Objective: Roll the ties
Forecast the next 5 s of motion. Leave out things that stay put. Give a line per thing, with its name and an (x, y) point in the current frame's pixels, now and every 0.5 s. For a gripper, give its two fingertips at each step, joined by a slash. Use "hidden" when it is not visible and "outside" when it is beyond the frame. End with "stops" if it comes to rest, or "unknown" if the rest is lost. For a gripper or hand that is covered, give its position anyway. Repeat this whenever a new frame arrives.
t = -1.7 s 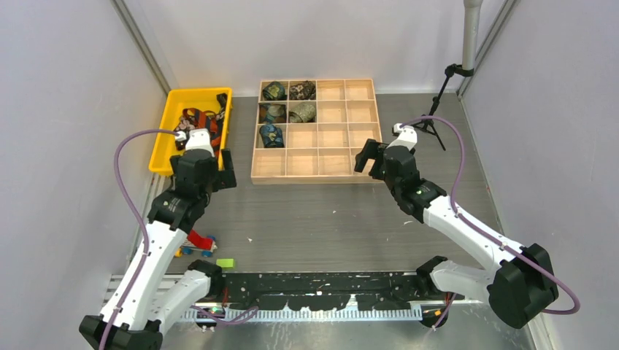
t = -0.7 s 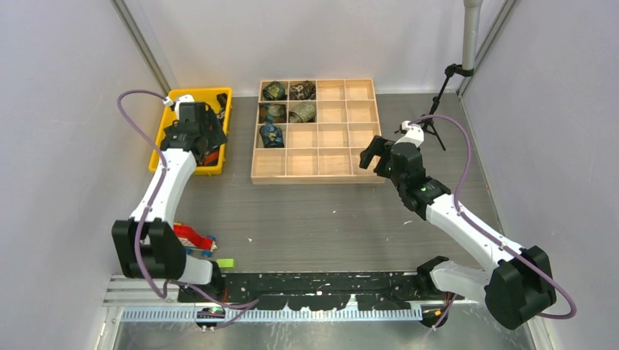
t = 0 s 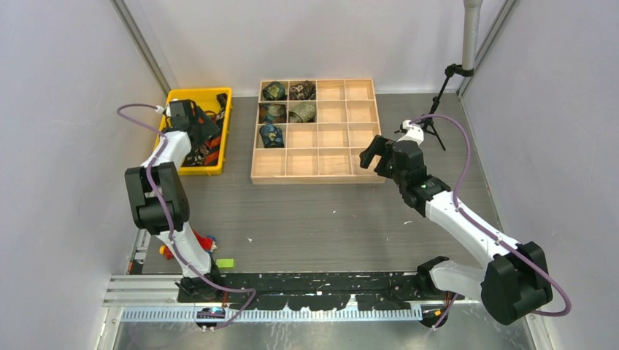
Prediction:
orange and navy striped tie: (208, 135) (208, 135) (208, 135) (209, 125) (219, 106) (238, 125) (261, 182) (281, 230) (292, 227) stops
robot's left gripper: (197, 147)/(214, 132) (205, 140)/(218, 128) (216, 134)/(217, 133) (213, 119)/(213, 119) (207, 68)/(207, 68) (245, 89)/(245, 89) (283, 185)/(283, 185) (307, 213)/(307, 213) (324, 207)/(338, 202) (284, 190)/(308, 189) (229, 197)/(253, 199)
robot's right gripper: (363, 154)/(387, 162) (362, 155)/(386, 163) (363, 156)/(385, 163) (363, 157)/(385, 164) (363, 156)/(385, 164) (369, 155)/(392, 164) (384, 152)/(407, 161) (374, 172)/(396, 180) (365, 187)/(388, 193) (335, 207)/(362, 210) (303, 213)/(331, 222)

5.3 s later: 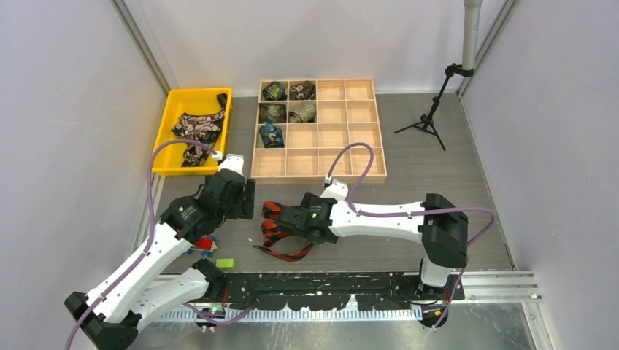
orange and navy striped tie: (292, 227) (290, 228) (307, 223) (330, 219) (332, 221) (331, 221) (332, 220) (331, 221) (322, 226) (318, 229) (329, 222)
robot's left gripper: (227, 202)/(250, 205) (228, 201)/(251, 205) (240, 206)/(261, 211) (265, 216)/(284, 223) (275, 215)/(294, 225) (286, 205)/(302, 214) (302, 199)/(302, 199) (286, 204)/(286, 204) (276, 224)/(276, 224) (276, 226)/(276, 226) (275, 233)/(275, 233)
robot's right gripper: (307, 217)/(330, 228) (313, 230)/(317, 232) (344, 220)/(345, 220) (370, 215)/(389, 219) (356, 221)/(381, 232) (359, 222)/(374, 231) (367, 225)/(370, 226) (383, 208)/(383, 208) (343, 222)/(368, 228) (356, 244)/(356, 244) (393, 210)/(393, 210)

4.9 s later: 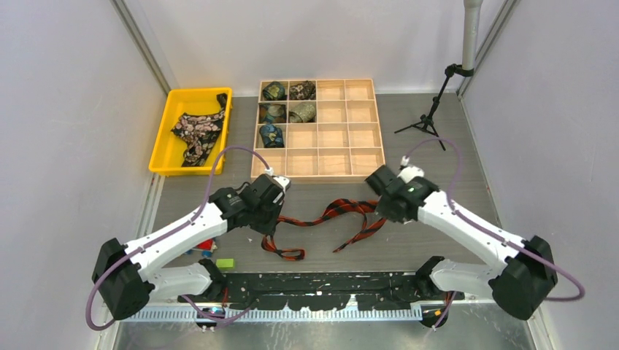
orange and navy striped tie: (327, 221) (343, 223) (345, 222) (345, 221) (346, 220) (348, 212) (348, 212) (348, 212) (348, 212) (349, 211) (355, 208)
robot's left gripper: (274, 230)/(274, 230) (285, 246)/(285, 246) (289, 242)/(290, 242) (268, 222)/(285, 224) (261, 218)/(278, 221) (266, 218)/(281, 222) (292, 224)/(303, 227) (321, 212)/(330, 214) (316, 215)/(324, 217) stops
robot's right gripper: (384, 215)/(384, 215) (398, 202)/(410, 209) (383, 171)/(400, 181) (369, 204)/(380, 209) (381, 203)/(385, 205) (380, 192)/(383, 192) (377, 192)/(384, 194) (372, 181)/(387, 185) (377, 214)/(383, 215) (399, 210)/(405, 211) (422, 189)/(433, 191)

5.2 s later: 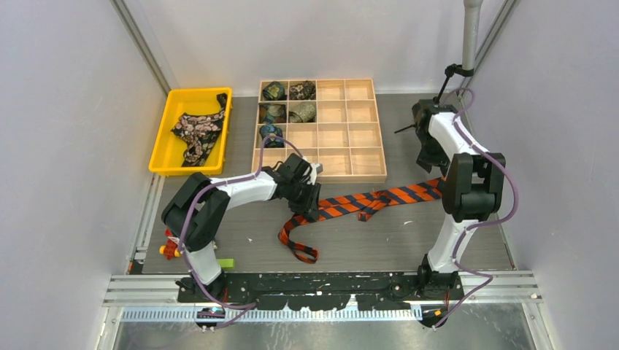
robot's left gripper: (313, 217)/(318, 218) (309, 225)/(315, 226) (301, 217)/(309, 220) (298, 221)/(305, 223) (297, 222)/(304, 224) (296, 224)/(303, 226) (296, 226)/(303, 228) (297, 222)/(304, 224) (294, 223)/(301, 225) (282, 241)/(295, 244) (287, 259)/(301, 262)
robot's right gripper: (430, 172)/(444, 176) (389, 178)/(406, 181) (351, 209)/(365, 212) (348, 213)/(362, 219) (354, 219)/(364, 223) (359, 222)/(361, 223) (373, 212)/(373, 212) (409, 195)/(409, 195) (414, 198)/(415, 199) (410, 181)/(427, 195) (402, 179)/(424, 195)

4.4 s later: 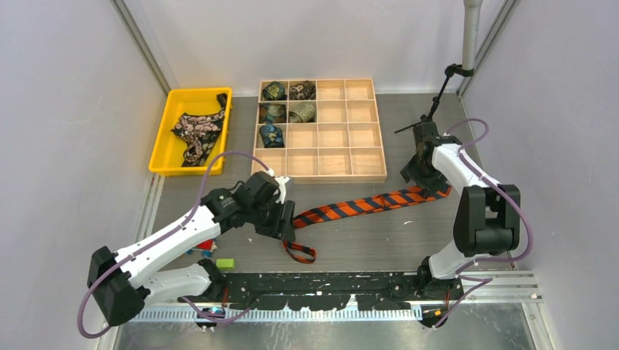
orange and navy striped tie: (362, 208) (362, 208) (361, 208) (359, 209) (356, 210) (349, 210) (343, 211) (343, 211) (341, 211) stops
robot's left gripper: (282, 236)/(295, 239) (287, 259)/(301, 262) (289, 257)/(300, 257) (290, 257)/(295, 257) (285, 248)/(286, 248) (266, 238)/(270, 237) (250, 229)/(260, 227) (276, 241)/(284, 241) (278, 224)/(285, 224) (277, 215)/(283, 214) (284, 218)/(288, 217)
robot's right gripper: (409, 183)/(426, 196) (411, 176)/(432, 194) (348, 197)/(371, 205) (336, 202)/(352, 208) (336, 205)/(350, 210) (337, 204)/(350, 209) (337, 205)/(350, 209) (339, 196)/(355, 201) (345, 201)/(362, 205) (346, 203)/(363, 207) (342, 199)/(357, 203)

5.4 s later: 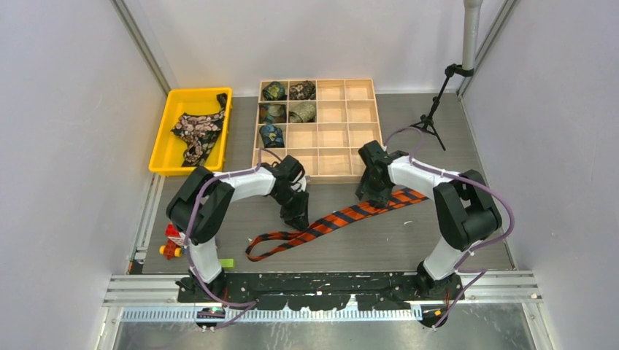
orange and navy striped tie: (338, 220) (355, 219) (372, 218) (383, 214) stops
robot's left gripper: (306, 232)/(309, 232) (314, 231)/(319, 231) (286, 218)/(297, 222) (276, 247)/(283, 249) (284, 249)/(288, 250) (295, 242)/(295, 242) (278, 243)/(282, 241) (282, 221)/(291, 222) (299, 232)/(303, 233) (305, 236)/(305, 236) (292, 233)/(299, 232)
robot's right gripper: (362, 200)/(375, 205) (384, 196)/(395, 203) (381, 183)/(398, 188) (337, 203)/(354, 203) (333, 222)/(349, 222) (335, 225)/(351, 225) (326, 233)/(341, 231) (331, 235)/(346, 234) (341, 233)/(355, 234) (341, 232)/(356, 233) (330, 234)/(345, 234)

